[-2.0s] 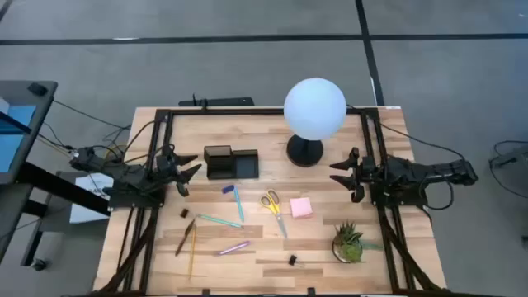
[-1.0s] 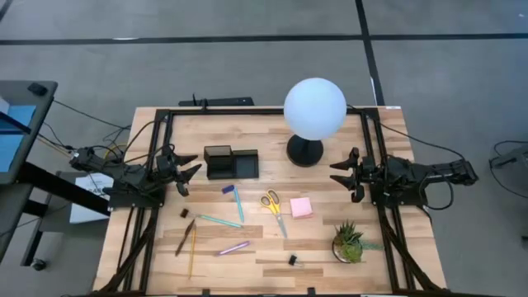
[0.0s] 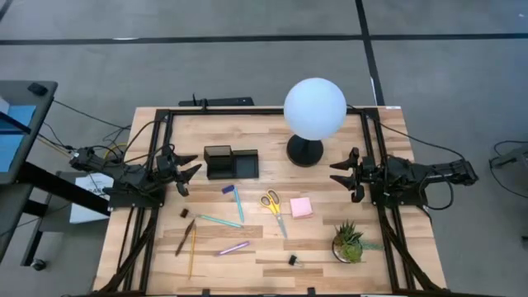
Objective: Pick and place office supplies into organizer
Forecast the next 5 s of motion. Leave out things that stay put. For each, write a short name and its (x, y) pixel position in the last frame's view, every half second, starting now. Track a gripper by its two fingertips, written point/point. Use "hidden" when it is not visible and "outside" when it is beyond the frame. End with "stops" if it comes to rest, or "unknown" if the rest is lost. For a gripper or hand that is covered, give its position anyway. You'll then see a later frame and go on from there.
robot's left gripper: (198, 156)/(201, 164) (198, 156)/(201, 164) (198, 156)/(201, 164) (198, 156)/(201, 164) (198, 156)/(201, 164) (198, 156)/(201, 164) (198, 156)/(201, 164) (199, 158)/(202, 166) (209, 188)/(207, 197) (217, 196)/(216, 205) (219, 208)/(218, 214)
robot's right gripper: (329, 176)/(329, 167) (329, 176)/(329, 167) (329, 176)/(329, 167) (329, 176)/(329, 167) (329, 176)/(329, 167) (329, 176)/(329, 167) (334, 166)/(333, 158) (335, 164)/(334, 156) stops

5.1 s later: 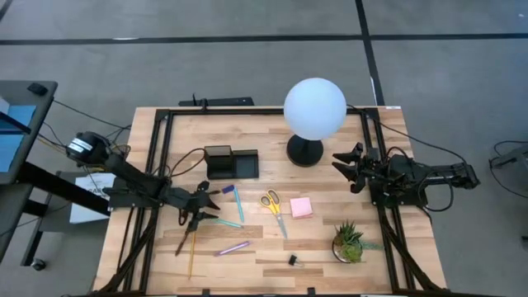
teal pen: (219, 221) (220, 221) (221, 221) (222, 221) (233, 215) (245, 208) (252, 198) (238, 176) (225, 154) (222, 154) (219, 157)
robot's left gripper: (221, 210)/(219, 217) (229, 216)/(228, 224) (238, 219)/(236, 227) (242, 223)/(241, 228) (245, 223)/(245, 223) (261, 218)/(261, 218) (275, 193)/(275, 193) (239, 143)/(239, 143) (240, 132)/(240, 132) (239, 142)/(240, 143) (238, 136)/(241, 143)
robot's right gripper: (332, 163)/(332, 155) (331, 163)/(332, 156) (331, 164)/(331, 157) (330, 165)/(331, 158) (330, 166)/(330, 159) (333, 171)/(331, 164) (318, 180)/(318, 174) (312, 180)/(312, 174) (307, 177)/(307, 171) (304, 179)/(304, 173) (298, 180)/(298, 174)

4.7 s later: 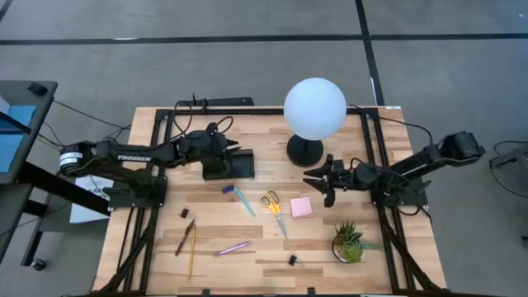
light blue pen: (244, 201) (244, 201) (244, 201) (244, 201) (244, 201) (248, 201) (250, 200) (256, 200) (256, 196) (251, 198) (252, 196)
robot's left gripper: (239, 142)/(241, 146) (235, 129)/(238, 137) (219, 140)/(221, 147) (219, 145)/(221, 152) (219, 145)/(221, 152) (219, 146)/(221, 153) (218, 146)/(220, 153) stops
robot's right gripper: (302, 179)/(303, 173) (293, 185)/(293, 179) (261, 208)/(261, 202) (245, 207)/(247, 202) (242, 208)/(245, 205) (249, 210)/(251, 206) (250, 214)/(253, 208) (251, 213)/(257, 204) (247, 207)/(253, 199) (242, 207)/(247, 199) (252, 197)/(258, 191)

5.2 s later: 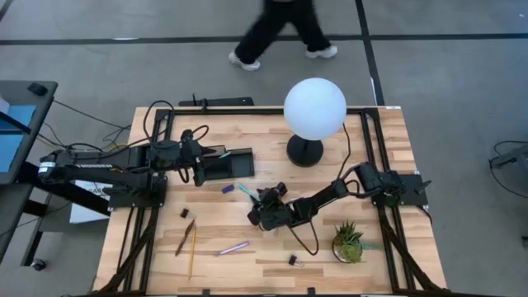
light blue pen: (252, 196) (253, 197) (250, 197) (246, 196) (243, 199) (243, 201) stops
robot's right gripper: (255, 199)/(260, 193) (257, 210)/(261, 203) (249, 202)/(252, 198) (247, 200)/(247, 200) (242, 204)/(244, 199) (245, 217)/(249, 210) stops

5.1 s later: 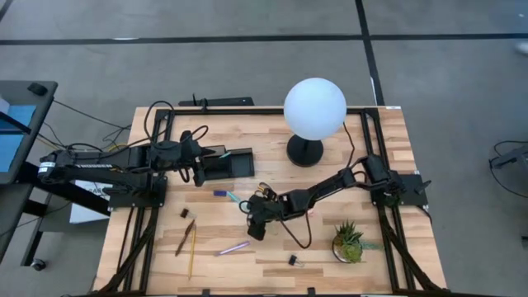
light blue pen: (241, 203) (240, 203) (240, 203) (240, 202) (237, 202) (236, 202) (236, 202) (236, 202) (236, 201) (237, 201) (235, 191)
blue eraser: (220, 193) (220, 193) (220, 193) (215, 196) (210, 198) hidden hidden hidden hidden hidden hidden
robot's left gripper: (216, 151)/(218, 157) (216, 151)/(218, 157) (216, 151)/(218, 157) (216, 151)/(218, 157) (216, 179)/(216, 185) (222, 193)/(221, 199) (222, 192)/(221, 199) (218, 194)/(218, 196) (221, 193)/(221, 193) (223, 192)/(223, 192) (233, 190)/(233, 190)
robot's right gripper: (246, 219)/(250, 209) (247, 218)/(251, 208) (250, 212)/(254, 204) (250, 207)/(250, 206) (245, 205)/(245, 204) (245, 204)/(245, 204) (245, 204)/(246, 203) (245, 204)/(246, 203) (244, 203)/(245, 202) (242, 198)/(242, 198) (234, 184)/(234, 184)

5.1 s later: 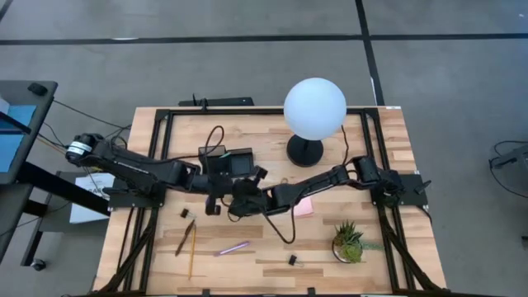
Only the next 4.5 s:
light blue pen: (235, 189) (226, 166) (204, 159) (208, 157) stops
robot's left gripper: (232, 188)/(232, 188) (218, 157)/(218, 157) (200, 151)/(200, 151) (199, 153)/(199, 153) (204, 144)/(206, 150) (210, 151)/(212, 157) (205, 176)/(205, 178) (201, 191)/(201, 191) stops
robot's right gripper: (237, 180)/(237, 180) (251, 163)/(251, 163) (257, 165)/(257, 165) (256, 166)/(256, 166) (257, 166)/(257, 166) (259, 184)/(259, 184) (268, 197)/(268, 197) (272, 217)/(272, 217) (251, 234)/(250, 231) (246, 247)/(242, 240)

